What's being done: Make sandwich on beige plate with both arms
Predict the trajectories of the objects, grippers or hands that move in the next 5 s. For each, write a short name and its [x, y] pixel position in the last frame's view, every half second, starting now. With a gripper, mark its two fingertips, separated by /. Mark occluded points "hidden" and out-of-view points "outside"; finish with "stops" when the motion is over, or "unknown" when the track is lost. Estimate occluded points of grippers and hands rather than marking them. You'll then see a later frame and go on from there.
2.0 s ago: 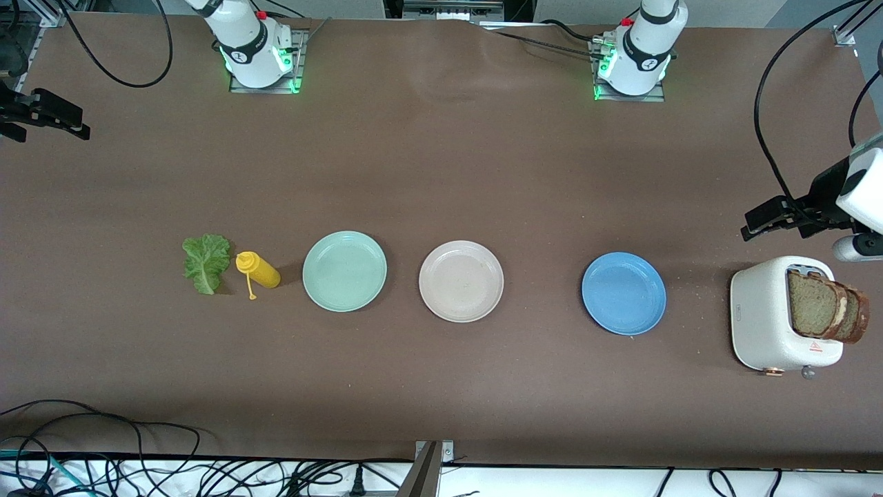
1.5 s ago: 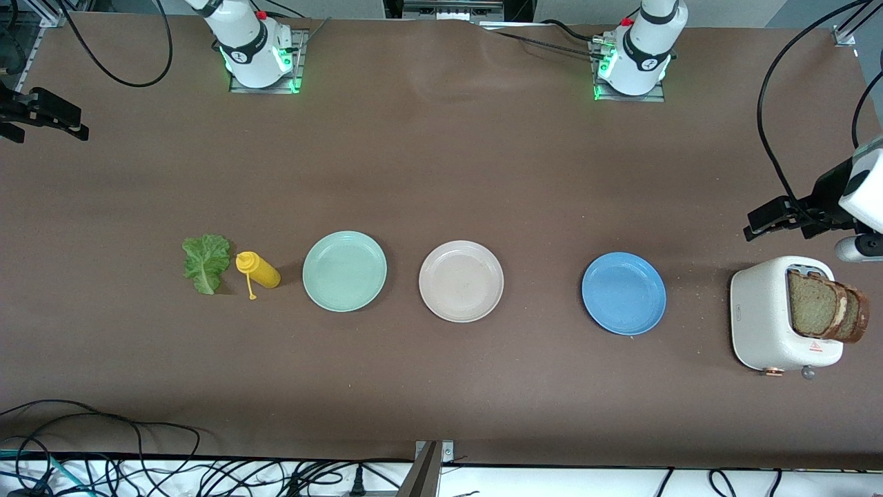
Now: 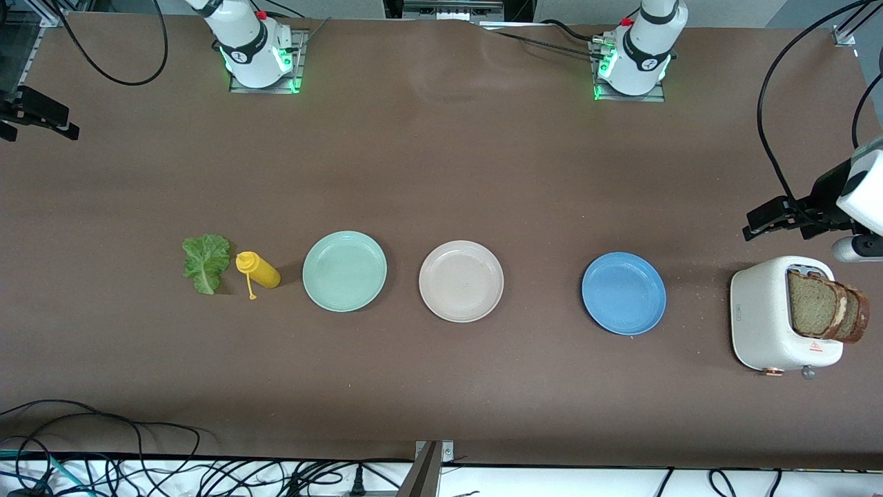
robot's left gripper: [746, 235]/[800, 233] [745, 235]/[798, 234] [745, 235]/[798, 234] [745, 235]/[798, 234] [744, 235]/[797, 234] [743, 235]/[796, 234] [742, 235]/[795, 234] [742, 235]/[795, 234] [754, 236]/[808, 237] [796, 263]/[851, 269] [808, 304]/[862, 313]
robot's right gripper: [17, 135]/[75, 135] [16, 139]/[68, 138] [19, 142]/[73, 141] [24, 145]/[81, 143] [20, 148]/[78, 146] [20, 154]/[77, 152] [20, 158]/[78, 156] [19, 159]/[77, 158] [21, 156]/[78, 155] [26, 151]/[84, 149] [49, 153]/[108, 147]

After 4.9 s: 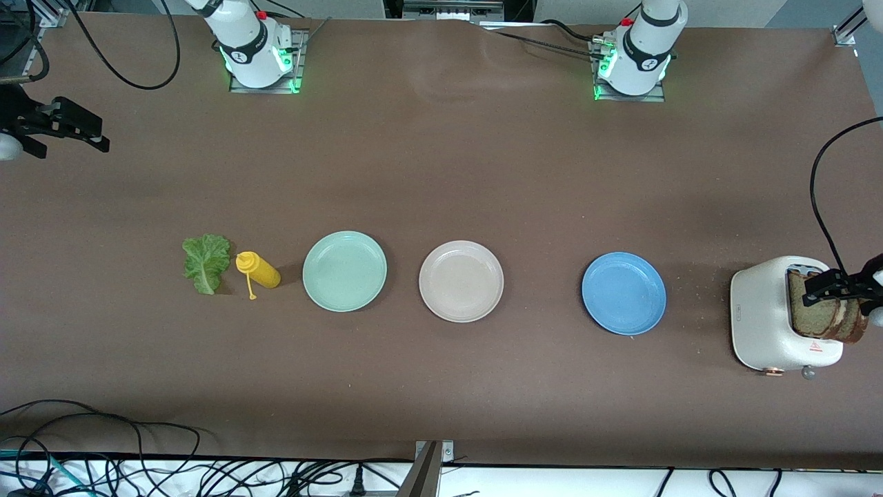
brown bread slice: [814, 304] [814, 304] [814, 304] [814, 304] [814, 304] [814, 304] [799, 301] [723, 285] [647, 270] [543, 286] [474, 293]
robot's left gripper: [807, 302]/[861, 310] [817, 307]/[871, 316] [810, 310]/[863, 320] [806, 313]/[859, 322] [803, 313]/[855, 322] [811, 316]/[835, 321] [823, 319]/[830, 321] [835, 296]/[841, 297] [700, 290]/[705, 289] [532, 309]/[535, 307] [487, 305]/[489, 303]
robot's right gripper: [47, 153]/[105, 147] [53, 153]/[112, 146] [52, 153]/[110, 147] [45, 152]/[104, 147] [40, 152]/[99, 147] [36, 151]/[94, 148] [53, 174]/[107, 171] [66, 188]/[120, 183] stops

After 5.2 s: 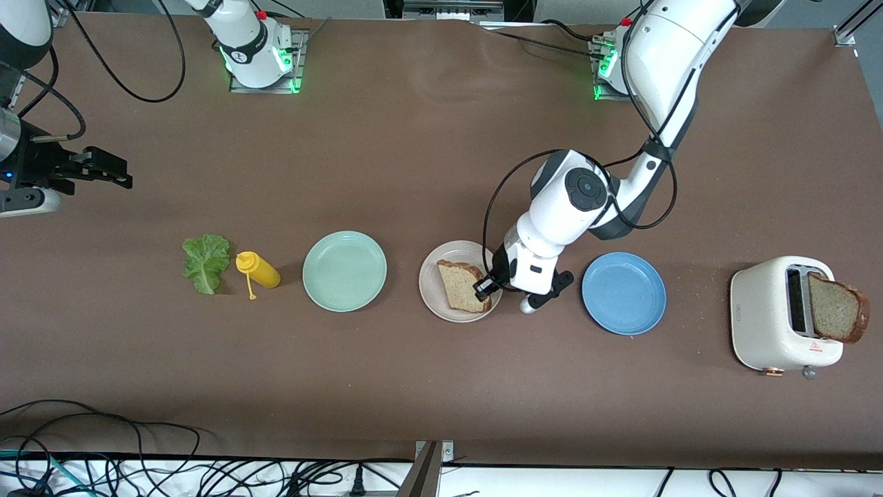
green lettuce leaf: [206, 261] [206, 261] [206, 261] [206, 261] [206, 261] [206, 261] [207, 263] [204, 269] [187, 258] [170, 246] [212, 234]
robot's left gripper: [478, 297]/[481, 295] [469, 289]/[472, 288] [463, 293]/[478, 284] [472, 306]/[499, 286] [521, 330]/[548, 310] [611, 320]/[646, 305] [696, 279]/[746, 276] [722, 267]/[773, 268] stops
robot's right gripper: [74, 189]/[128, 184] [83, 193]/[135, 187] [95, 198]/[145, 193] [118, 207]/[162, 203] [149, 229]/[190, 225] [164, 267]/[204, 259] [190, 274]/[209, 270] [202, 283]/[203, 282] [190, 284]/[191, 284] [164, 263]/[166, 263] [181, 242]/[182, 242]

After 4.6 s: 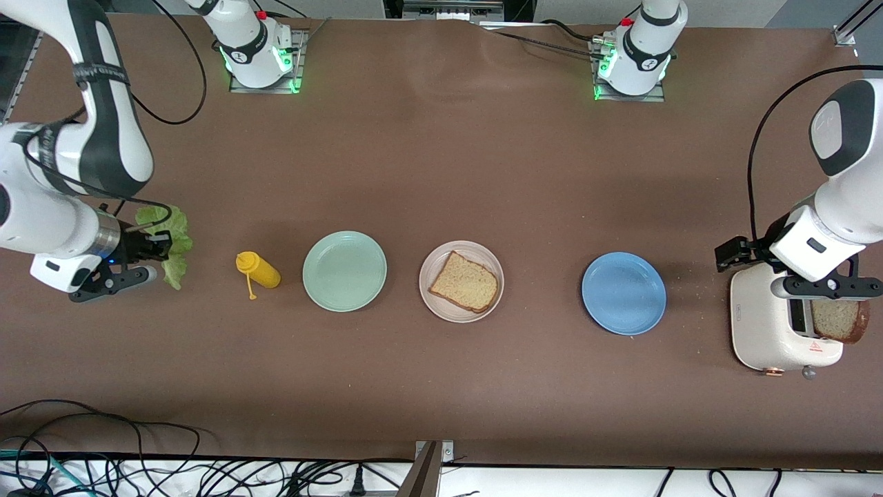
green lettuce leaf: [166, 243] [231, 230] [340, 246] [420, 262] [439, 266] [452, 269] [462, 271] stops
robot's left gripper: [720, 266]/[771, 268] [719, 266]/[770, 268] [718, 266]/[769, 268] [718, 266]/[769, 268] [718, 266]/[769, 268] [718, 266]/[769, 268] [720, 266]/[771, 268] [759, 267]/[813, 271] [812, 274]/[870, 282] [853, 302]/outside [848, 325]/outside
robot's right gripper: [160, 255]/[162, 255] [210, 241]/[211, 241] [323, 259]/[324, 260] [407, 274]/[407, 275] [442, 278]/[443, 278] [432, 279]/[453, 288] [378, 271]/[418, 282] [291, 261]/[338, 258] [183, 266]/[224, 244] [174, 264]/[195, 230] [208, 275]/[214, 237]

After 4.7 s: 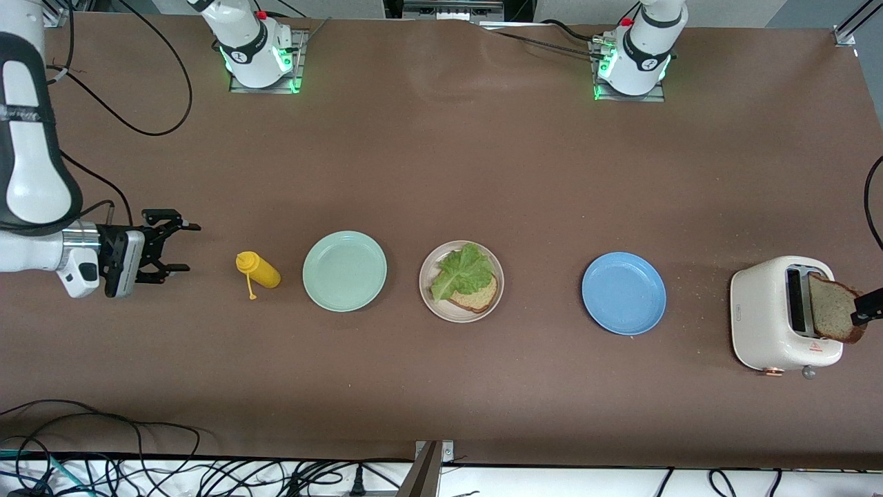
brown bread slice: [837, 309] [837, 309] [837, 309] [837, 309] [837, 309] [837, 302] [835, 282] [834, 261] [808, 253] [768, 251] [739, 250]
yellow mustard bottle: [258, 269] [258, 269] [258, 269] [258, 271] [257, 278] [266, 282] [299, 279] [332, 276] [357, 266] [379, 253] [377, 256]
robot's left gripper: [856, 319]/outside [839, 326]/outside [831, 326]/outside [834, 323]/[877, 329] [846, 327]/[854, 328] [851, 323]/[858, 324] [882, 292]/outside [866, 274]/[872, 275] [814, 273]/[819, 273] [778, 272]/[782, 271] [755, 271]/[758, 270]
robot's right gripper: [186, 266]/[197, 229] [229, 288]/[234, 249] [248, 291]/[252, 253] [266, 288]/[269, 258] [267, 282]/[268, 274] [274, 290]/[275, 284] [304, 294]/[306, 290] [339, 286]/[342, 282] [371, 272]/[373, 268] [381, 263]/[381, 259] [376, 267]/[377, 264]

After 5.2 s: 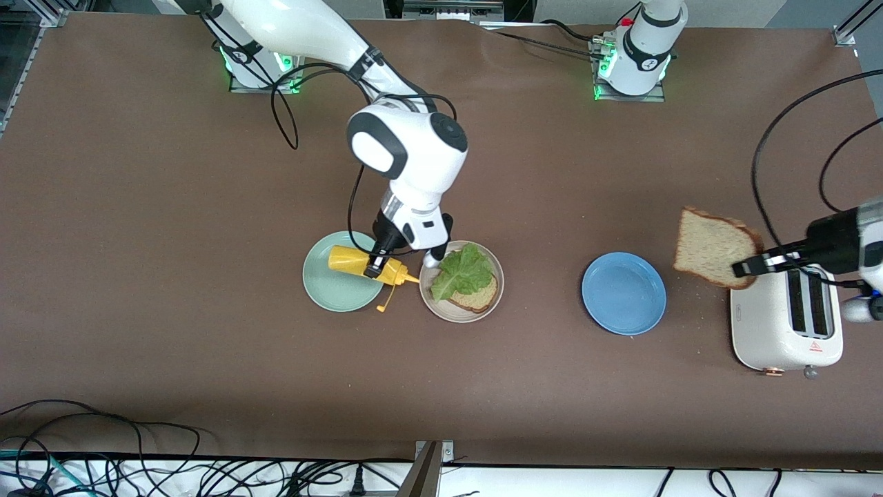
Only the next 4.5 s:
brown bread slice: [719, 248] [608, 263] [548, 272] [488, 282] [467, 281] [462, 276] [465, 275] [467, 276] [476, 277] [478, 277]
yellow mustard bottle: [367, 265] [341, 282] [307, 293] [273, 305] [263, 295] [262, 277] [267, 271] [262, 276] stops
robot's left gripper: [736, 270]/[740, 269] [617, 286]/[621, 284] [521, 302]/[524, 300] [493, 304]/[495, 302] [480, 292]/[482, 290] [479, 290]/[482, 288] [472, 295]/[491, 282] [475, 300]/[501, 281] [487, 314]/[511, 294] [503, 336]/[526, 315]
robot's right gripper: [367, 277]/[368, 273] [348, 295]/[351, 291] [304, 314]/[306, 310] [287, 310]/[289, 305] [265, 291]/[265, 286] [275, 276]/[274, 271] [279, 270]/[278, 265] [273, 284]/[273, 256] [255, 292]/[256, 254] [218, 299]/[219, 260]

